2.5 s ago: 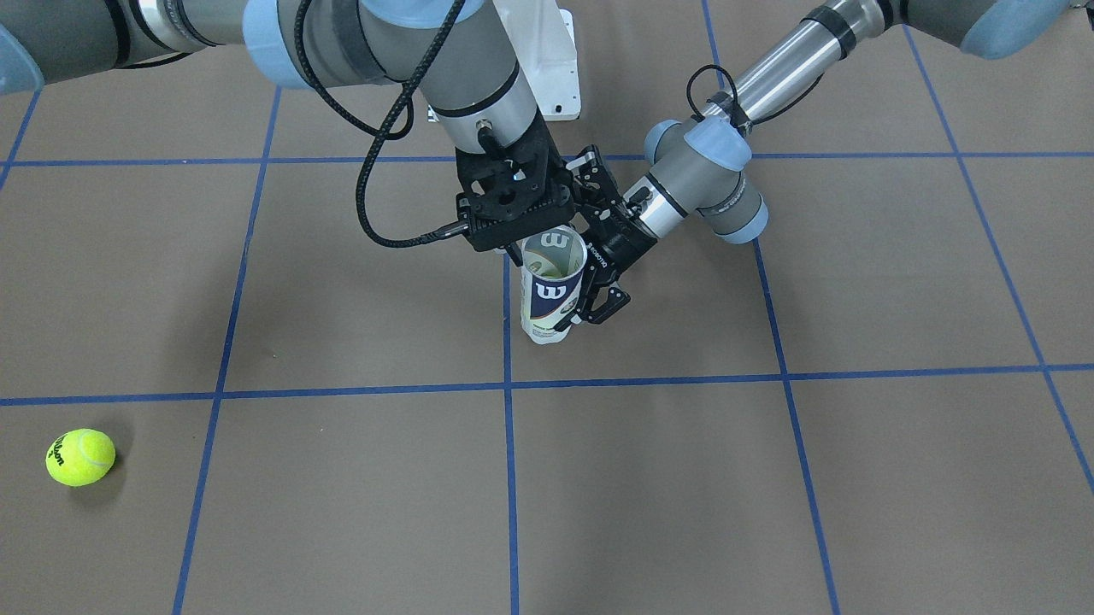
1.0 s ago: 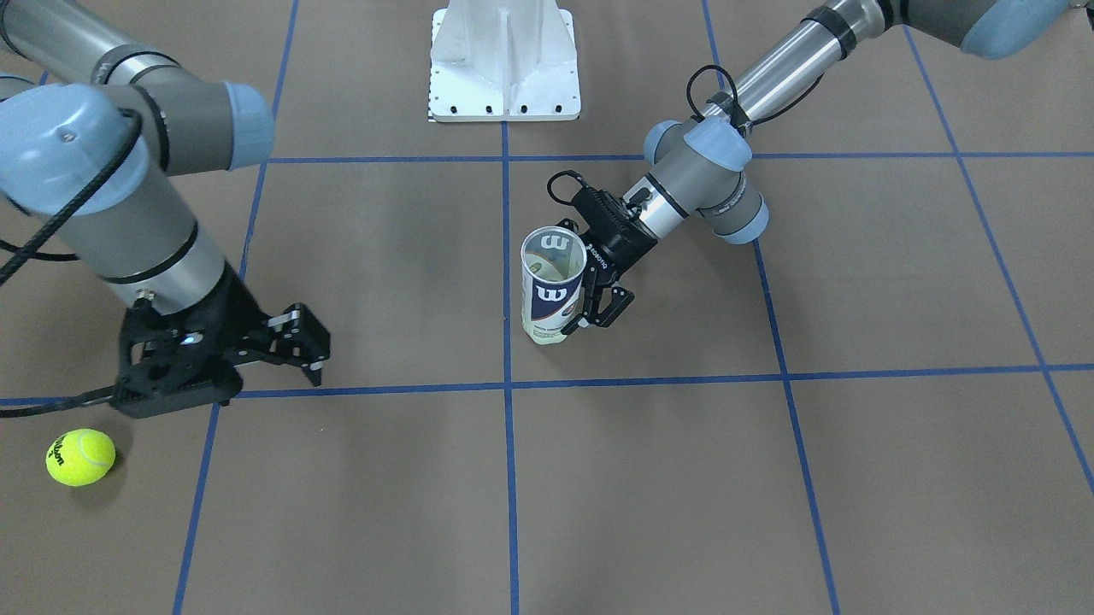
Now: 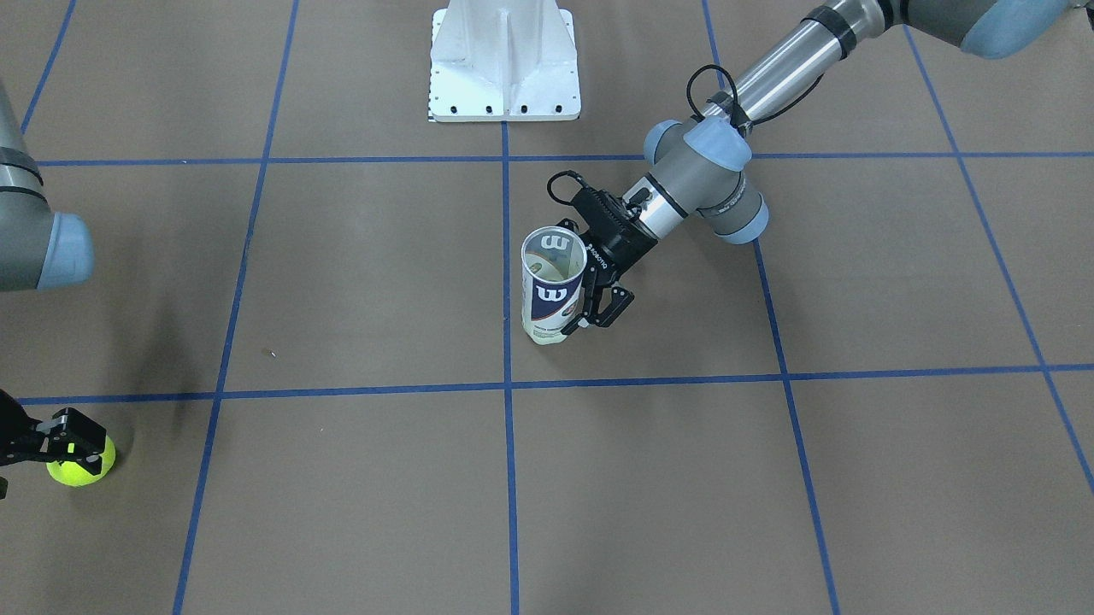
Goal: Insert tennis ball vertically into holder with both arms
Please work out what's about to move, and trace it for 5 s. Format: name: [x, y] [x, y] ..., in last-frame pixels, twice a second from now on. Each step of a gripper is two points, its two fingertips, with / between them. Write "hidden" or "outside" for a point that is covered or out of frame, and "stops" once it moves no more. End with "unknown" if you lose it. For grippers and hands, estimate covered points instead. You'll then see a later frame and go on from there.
yellow tennis ball: [80, 456] [80, 457] [80, 458] [80, 459] [106, 492] [202, 476] [406, 369] [466, 320] [525, 271] [556, 252] [553, 270]
robot's right gripper: [97, 470]/[10, 492] [109, 459]/[28, 480] [119, 448]/[41, 469] [114, 451]/[57, 467] [100, 480]/[39, 498] [234, 486]/[172, 501] [465, 342]/[405, 358] [550, 274]/[494, 291] [583, 240]/[529, 257] [587, 238]/[533, 255] [591, 235]/[528, 254]

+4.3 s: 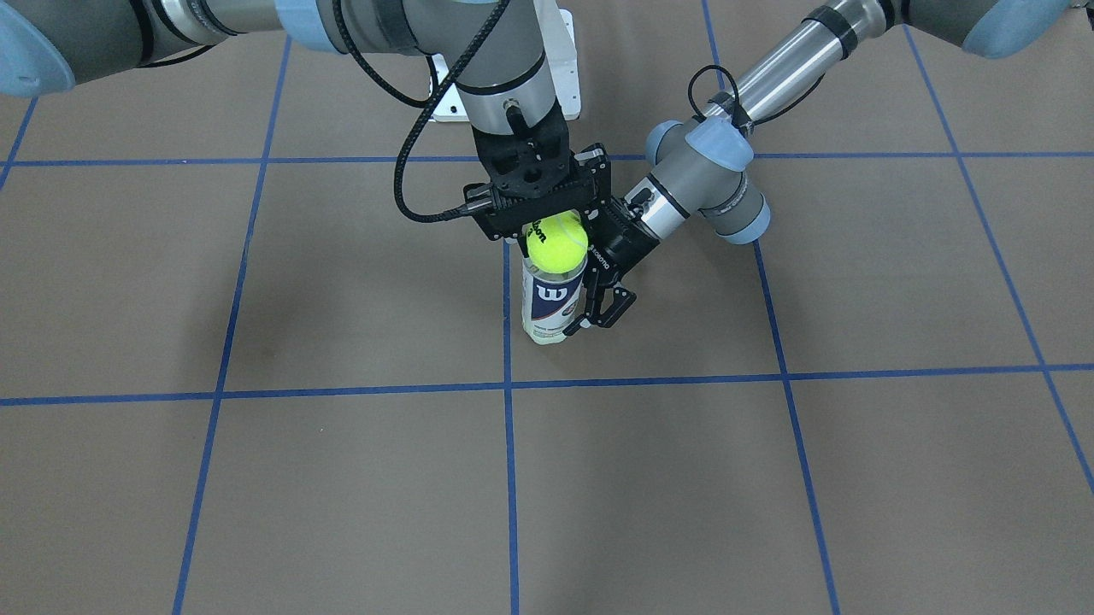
yellow tennis ball: [557, 244] [554, 262] [551, 279] [549, 292] stops
robot's left gripper: [563, 332]/[530, 286] [563, 332]/[530, 286] [564, 332]/[530, 286] [565, 333]/[531, 286] [567, 333]/[534, 287] [585, 332]/[551, 286] [630, 318]/[594, 271] [738, 343]/[677, 297] [852, 372]/[774, 344] [987, 369]/[899, 350] outside/[1052, 342]
robot's right gripper: [586, 238]/[532, 255] [587, 238]/[533, 255] [598, 228]/[523, 252] [600, 223]/[524, 247] [599, 218]/[524, 243] [594, 196]/[516, 222] [553, 206]/[470, 230] [351, 273]/[265, 290] [133, 321]/[45, 328] [47, 339]/outside outside

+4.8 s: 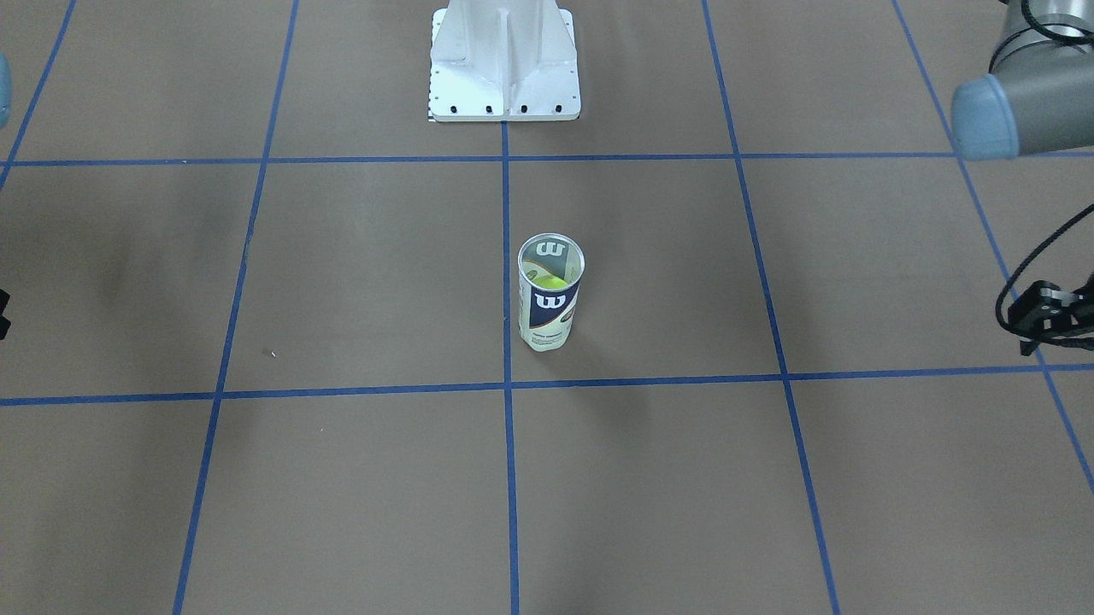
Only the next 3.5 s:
robot's left gripper: outside/[1023, 348] outside/[1081, 321] outside outside outside outside outside outside
robot's right gripper: [5, 334]/outside outside outside outside outside stops

